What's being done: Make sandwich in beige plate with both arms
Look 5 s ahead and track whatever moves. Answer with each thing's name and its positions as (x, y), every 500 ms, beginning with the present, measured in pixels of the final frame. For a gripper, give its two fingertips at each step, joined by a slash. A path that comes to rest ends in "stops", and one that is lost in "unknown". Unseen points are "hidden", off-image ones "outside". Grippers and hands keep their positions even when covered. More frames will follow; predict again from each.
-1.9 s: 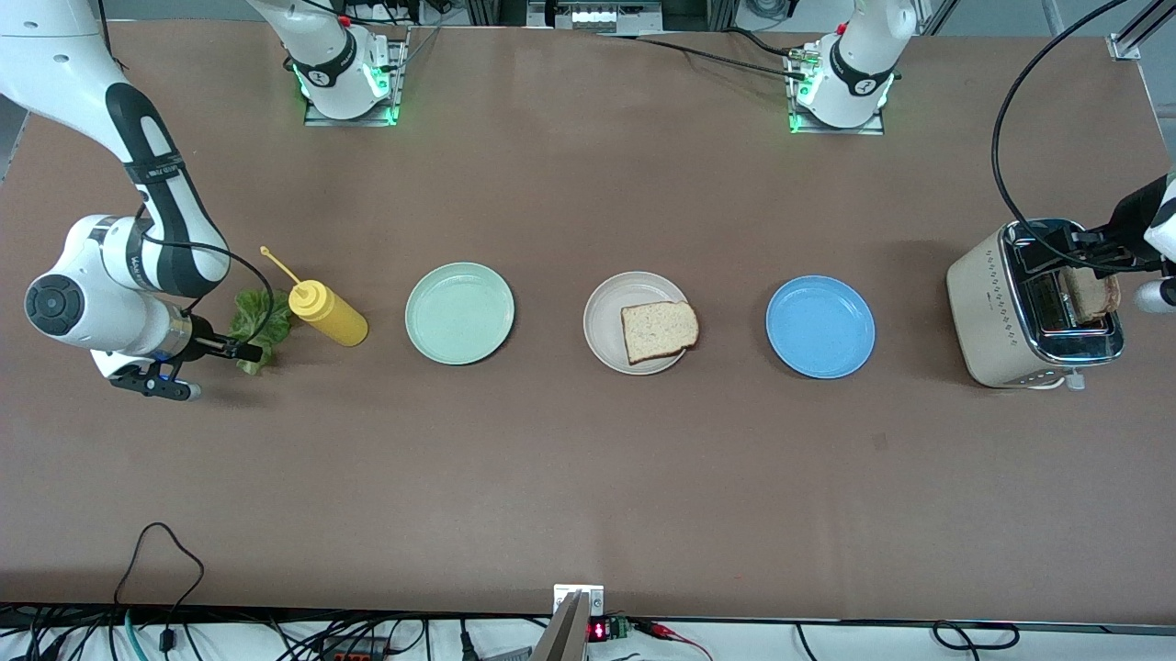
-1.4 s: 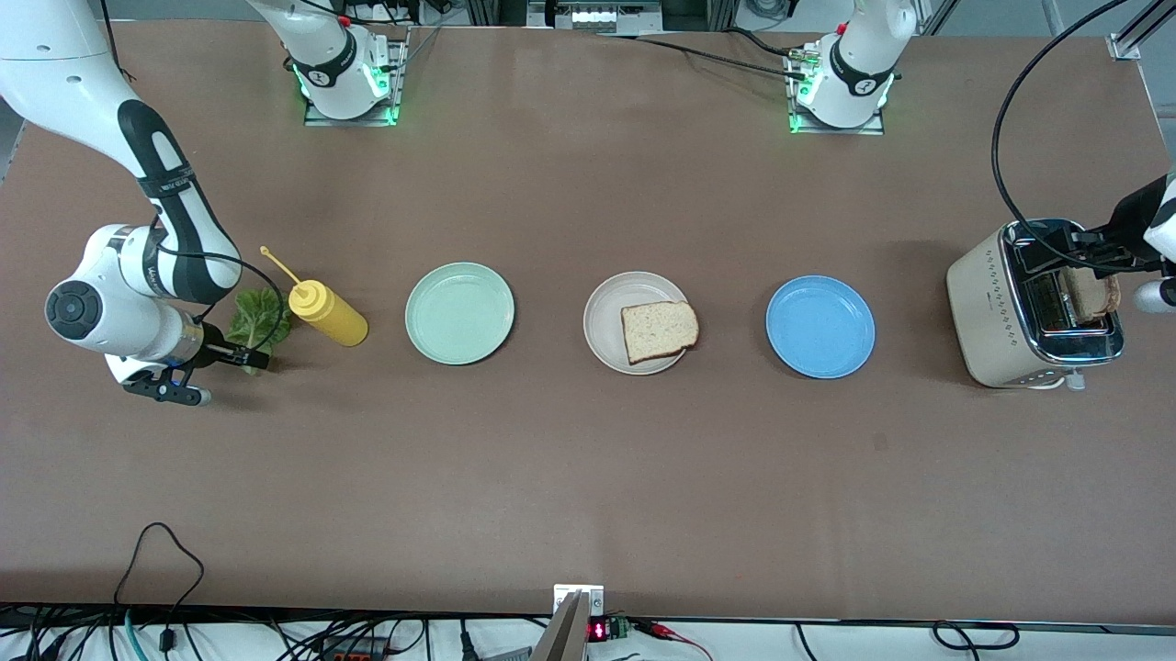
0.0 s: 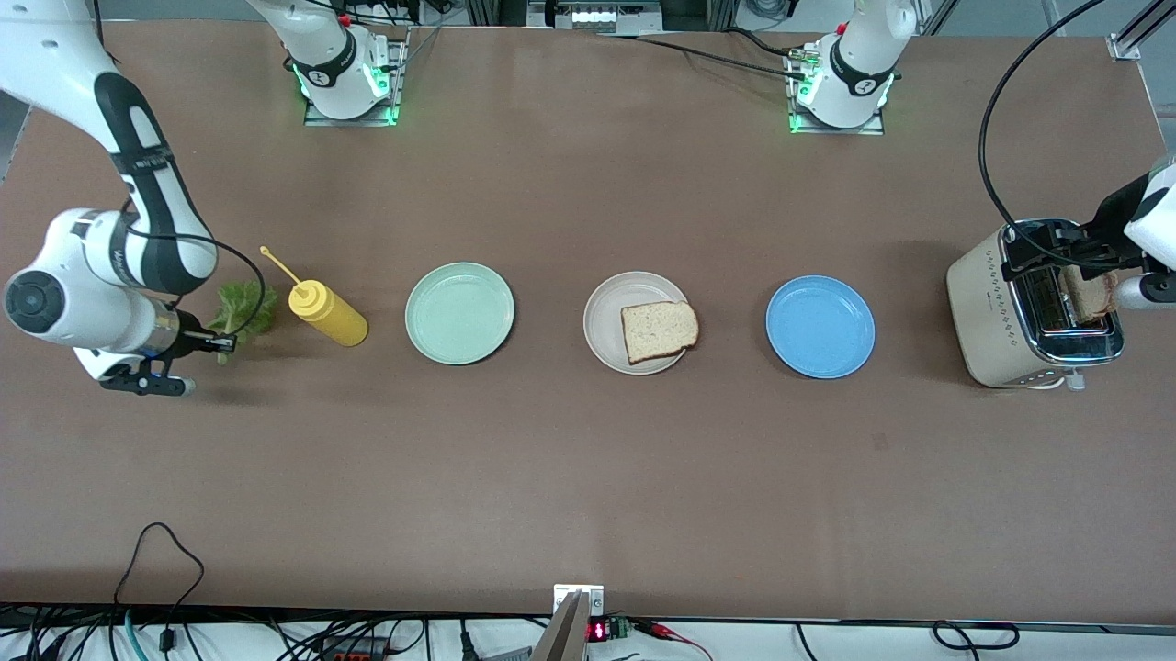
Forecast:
green lettuce leaf: (242, 314) (217, 253) (227, 215) (319, 227) (440, 261) (539, 305) (611, 328) (654, 335) (664, 341) stops
robot's right gripper: (225, 347)/(227, 348) (194, 295)/(197, 295) (193, 247)/(195, 247) (293, 265)/(295, 266) (402, 297)/(403, 299) (490, 334)/(490, 336) (564, 349)/(564, 351) (610, 349)/(610, 351) (621, 352)/(621, 354) (622, 342)/(623, 365) (602, 332)/(611, 377)

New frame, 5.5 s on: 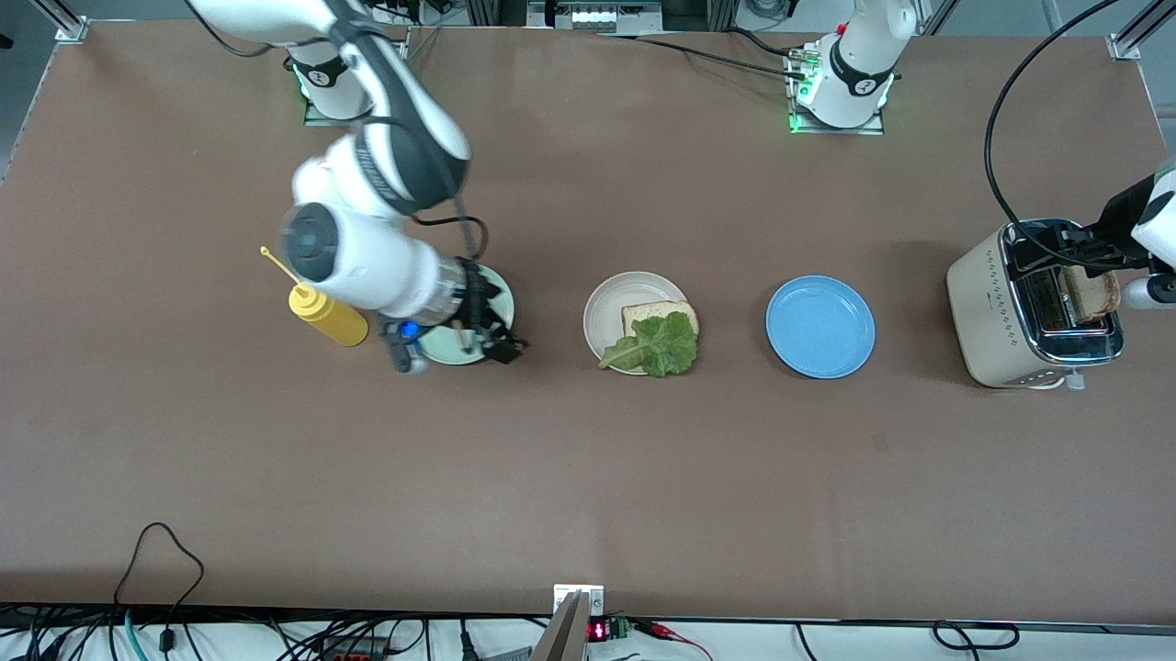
bread slice: (1086, 294) (1086, 294) (1086, 294) (1086, 294) (1086, 294) (1086, 294) (1086, 294) (1087, 292) (1088, 290) (1089, 287) (1031, 274)
robot's left gripper: (1011, 274)/(1082, 272) (1011, 274)/(1082, 272) (1011, 274)/(1082, 272) (1004, 278)/(1075, 277) (1067, 293)/(1139, 288) (1113, 299)/(1174, 295) (1087, 299)/(1140, 297) (1065, 289)/(1109, 288) (1069, 289)/(1095, 288) (1087, 287)/(1094, 287) (1136, 252)/(1142, 253)
robot's right gripper: (498, 297)/(523, 345) (339, 270)/(377, 310) (173, 252)/(228, 271) (27, 222)/(101, 235) (12, 217)/(85, 231) (44, 224)/(113, 234) (73, 227)/(146, 233) stops

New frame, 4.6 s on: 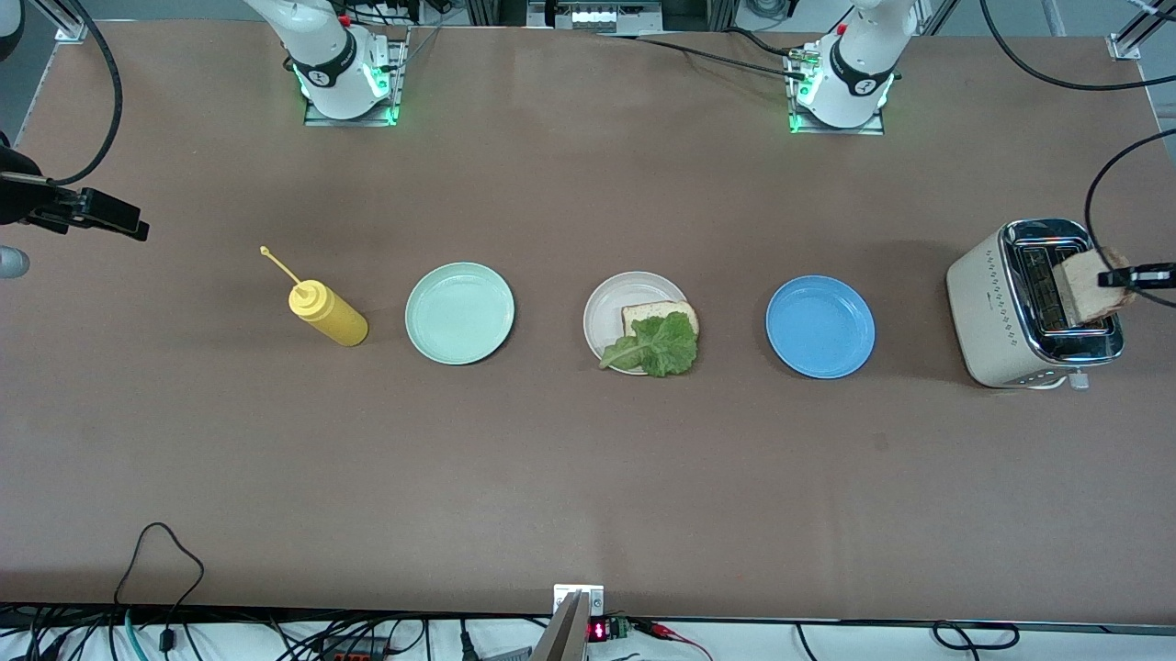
bread slice: (1090, 286) (1007, 268) (923, 250) (826, 257) (720, 284) (649, 314) (636, 319) (636, 315) (640, 314) (653, 321) (654, 322)
robot's left gripper: (1100, 280)/(1106, 280) (1130, 248)/(1135, 249) (970, 234)/(976, 237) (835, 237)/(841, 240) (734, 276)/(739, 278) (665, 307)/(669, 307) (648, 311)/(652, 311) (646, 305)/(650, 306) (655, 307)/(658, 309) (671, 318)/(675, 320) (673, 318)/(676, 319)

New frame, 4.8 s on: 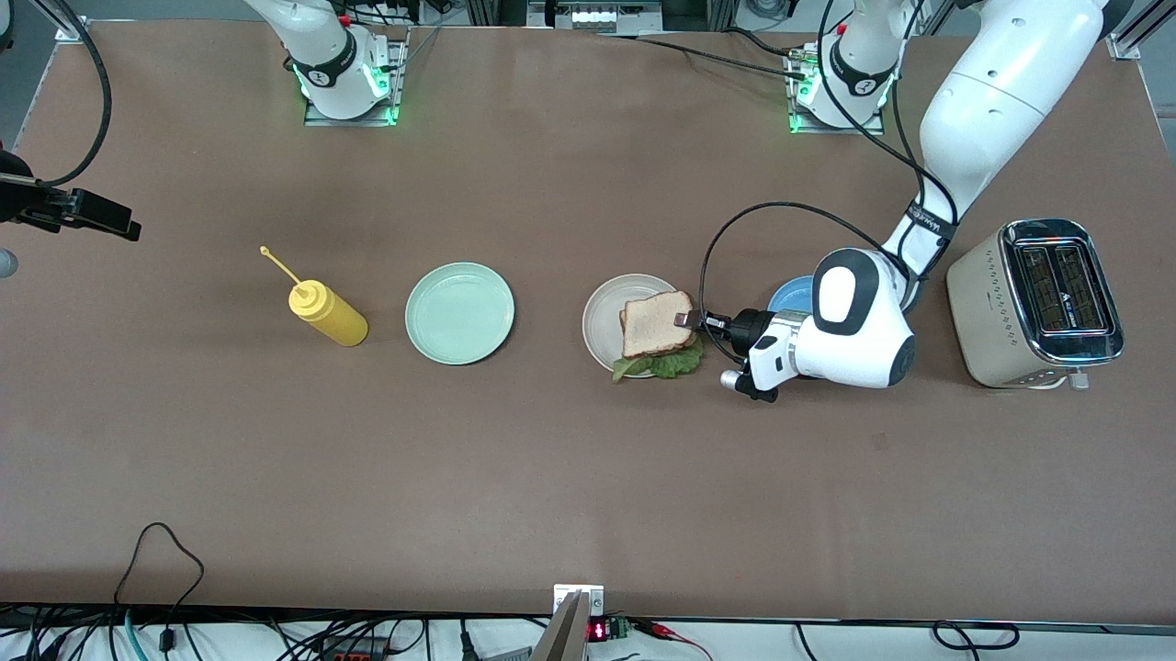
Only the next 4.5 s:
robot's left gripper: (674, 320)/(677, 321) (671, 316)/(674, 318) (664, 316)/(681, 323) (681, 320)/(709, 334) (769, 331)/(803, 345) (874, 346)/(931, 364) (982, 350)/(1057, 359) (1007, 301)/(1082, 300) (1000, 284)/(1074, 283) (990, 250)/(1061, 247)
robot's right gripper: (62, 226)/(135, 233) (62, 226)/(135, 233) (62, 226)/(135, 233) (62, 226)/(135, 233) (62, 226)/(135, 233) (63, 225)/(136, 232) (58, 229)/(129, 237) (25, 245)/(98, 256) stops

